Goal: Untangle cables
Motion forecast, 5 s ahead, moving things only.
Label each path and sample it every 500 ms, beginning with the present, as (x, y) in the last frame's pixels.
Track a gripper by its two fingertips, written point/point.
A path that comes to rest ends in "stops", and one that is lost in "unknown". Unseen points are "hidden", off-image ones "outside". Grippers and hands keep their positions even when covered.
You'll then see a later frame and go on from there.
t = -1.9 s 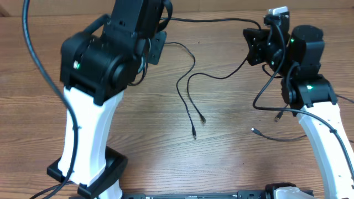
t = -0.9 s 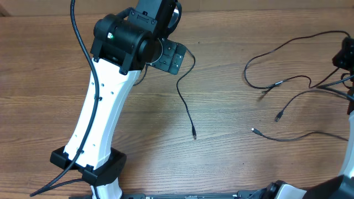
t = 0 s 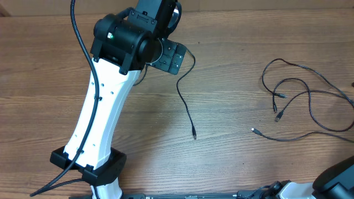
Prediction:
black cable with black plugs: (171, 79) (171, 79) (171, 79) (171, 79) (172, 78) (175, 72) (178, 66) (231, 66) (297, 66) (309, 68) (311, 69)
robot's right gripper: outside (282, 40)/(303, 46) (204, 49)/(222, 47) (195, 58)/(211, 57) (181, 60)/(197, 59) (176, 68)/(180, 67) (194, 52)/(194, 52) (317, 14)/(317, 14) outside (340, 41)/outside (238, 49)/(259, 49)

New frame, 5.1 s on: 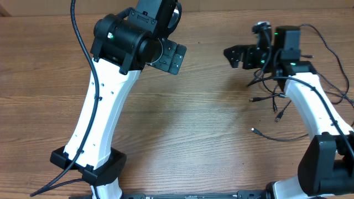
robot's left gripper: (142, 48)/(175, 59) (142, 48)/(175, 59) (142, 48)/(175, 59) (142, 48)/(175, 59) (142, 48)/(175, 59) (142, 48)/(175, 59) (154, 37)/(188, 48) (144, 55)/(176, 72) (115, 86)/(148, 101) (110, 106)/(142, 117) (105, 115)/(134, 119)

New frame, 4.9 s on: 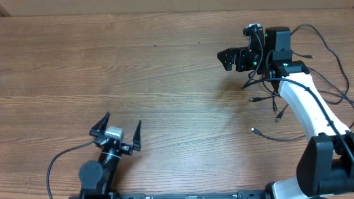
robot's left gripper: (110, 113)/(139, 121) (99, 117)/(128, 117) stops
robot's right gripper: (220, 55)/(242, 52) (220, 55)/(242, 52) (220, 55)/(242, 52) (221, 55)/(243, 52) (222, 65)/(245, 61) (230, 98)/(254, 89) (233, 118)/(258, 107) (240, 117)/(268, 108) (241, 117)/(270, 107) (244, 115)/(274, 108) (245, 115)/(274, 108)

